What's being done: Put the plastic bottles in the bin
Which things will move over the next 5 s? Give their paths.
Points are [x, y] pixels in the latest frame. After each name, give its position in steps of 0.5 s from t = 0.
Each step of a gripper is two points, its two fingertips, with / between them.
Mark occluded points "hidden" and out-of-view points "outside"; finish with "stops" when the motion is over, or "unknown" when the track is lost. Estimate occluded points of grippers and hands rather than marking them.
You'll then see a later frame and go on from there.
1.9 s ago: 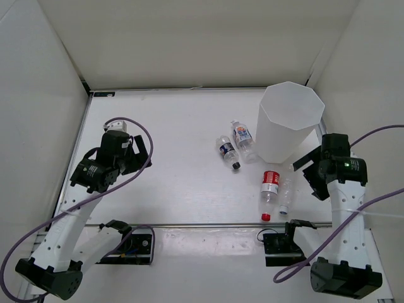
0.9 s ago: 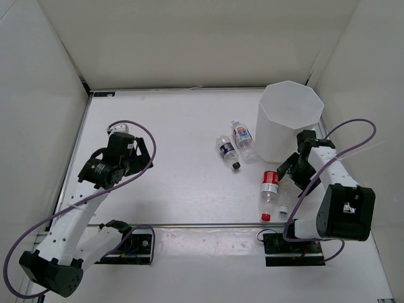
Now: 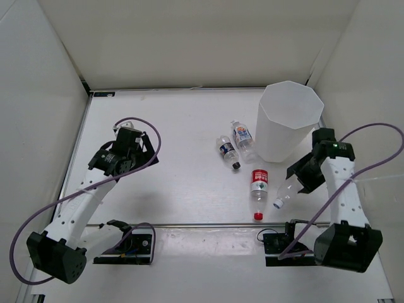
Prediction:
clear unlabeled bottle: [295, 185] [319, 113] [308, 87] [278, 128] hidden hidden hidden hidden hidden hidden hidden
red-label bottle with red cap: [259, 193] [249, 189] [242, 187] [235, 184] [231, 180] [229, 178] [229, 180] [230, 179] [222, 147] [281, 66] [306, 61]
white octagonal bin: [288, 121] [288, 121] [288, 121] [288, 121] [288, 121] [288, 119] [292, 109] stops
robot's left gripper: [133, 167]/[155, 159] [135, 167]/[157, 158] [137, 169]/[159, 161] [145, 168]/[166, 161] [151, 171]/[172, 165] [147, 176]/[168, 169] [140, 187]/[162, 179] [137, 190]/[159, 183] [139, 188]/[161, 180] [142, 183]/[163, 177] [145, 174]/[167, 168]
robot's right gripper: [288, 180]/[298, 192] [313, 108]/[323, 123] [303, 83]/[315, 94] [296, 90]/[316, 107] [247, 140]/[267, 153] [228, 166]/[243, 183] [223, 169]/[232, 188] [224, 177]/[229, 188] [213, 154]/[221, 165] [269, 66]/[281, 74] [302, 71]/[315, 78]

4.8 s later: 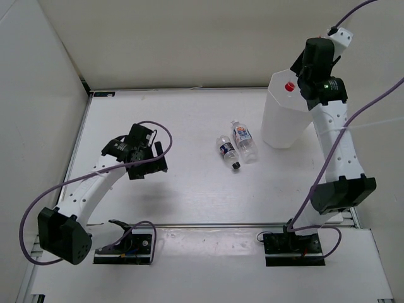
clear unlabeled bottle: hidden hidden hidden [289, 114] [289, 114] [289, 114] [289, 113] [290, 114] [291, 117] [292, 120] [293, 129]
red-label bottle with red cap: [306, 61] hidden hidden hidden hidden hidden hidden hidden hidden [298, 129] [296, 138]
small bottle with black cap: [228, 152] [228, 152] [228, 152] [227, 152] [225, 152] [217, 133] [212, 116] [211, 110] [208, 102] [205, 94] [205, 94]
white octagonal bin: [293, 108] [293, 108] [293, 108] [293, 108] [293, 108] [293, 108] [293, 107] [293, 107] [295, 109] [296, 111] [296, 122]
robot's left gripper: [144, 176]/[166, 170] [174, 135]/[193, 127] [212, 148]/[228, 139] [223, 146]/[237, 139] [223, 156]/[234, 149] [216, 144]/[226, 139] [210, 112]/[221, 107] [208, 115]/[219, 110] [205, 98]/[216, 92] stops
robot's right gripper: [302, 63]/[314, 70] [288, 86]/[310, 100] [300, 97]/[321, 115] [304, 108]/[326, 126] [302, 114]/[324, 131] [305, 117]/[323, 136] [309, 105]/[317, 128] [308, 113]/[308, 116] [306, 117]/[306, 117] [313, 131]/[313, 131] [314, 145]/[314, 145]

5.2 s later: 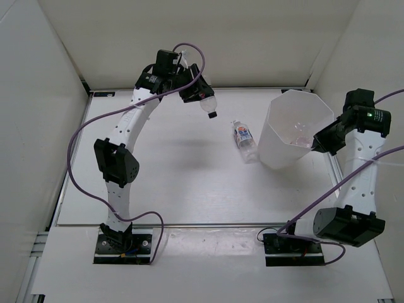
clear unlabeled bottle: [292, 134] [290, 139] [290, 139] hidden [283, 134] stops
small bottle with black cap: [205, 95] [203, 93] [221, 71] [278, 107] hidden hidden hidden hidden hidden hidden hidden
robot's left gripper: [203, 98]/[213, 91] [201, 97]/[212, 90] [217, 73]/[227, 68] [282, 91]/[294, 95] [252, 90]/[270, 93] [219, 95]/[228, 83] [228, 128]/[240, 118] [230, 142]/[246, 136] [228, 145]/[245, 141] [209, 144]/[226, 141] [219, 136]/[238, 133]
robot's right gripper: [312, 149]/[312, 149] [303, 129]/[315, 147] [311, 112]/[325, 135] [316, 125]/[331, 150] [319, 129]/[335, 153] [315, 132]/[330, 156] [316, 132]/[332, 155] [317, 135]/[333, 158] [312, 139]/[329, 161] [307, 140]/[324, 161] [305, 139]/[320, 161]

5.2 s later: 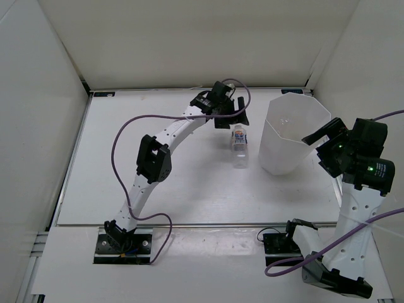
bottle with blue and orange label: [239, 146] [240, 143] [239, 141] [238, 139] [241, 141] [242, 143] [240, 134] [250, 52] [285, 65] [310, 118] [300, 143]
robot's left gripper: [230, 127]/[249, 124] [244, 143]/[262, 141] [237, 141]/[256, 141] [228, 138]/[248, 140] [228, 141]/[248, 143] [238, 148]/[255, 149] [227, 146]/[242, 145] [241, 50]/[257, 54] [290, 93]/[303, 100] [287, 101]/[302, 109] [198, 92]/[222, 100]
robot's right gripper: [304, 139]/[320, 161] [303, 139]/[319, 160] [302, 139]/[318, 160] [300, 139]/[315, 159] [300, 137]/[316, 157] [299, 134]/[315, 154] [298, 134]/[314, 154] [309, 121]/[327, 140] [310, 128]/[329, 145] [315, 130]/[333, 150] [322, 120]/[339, 145]

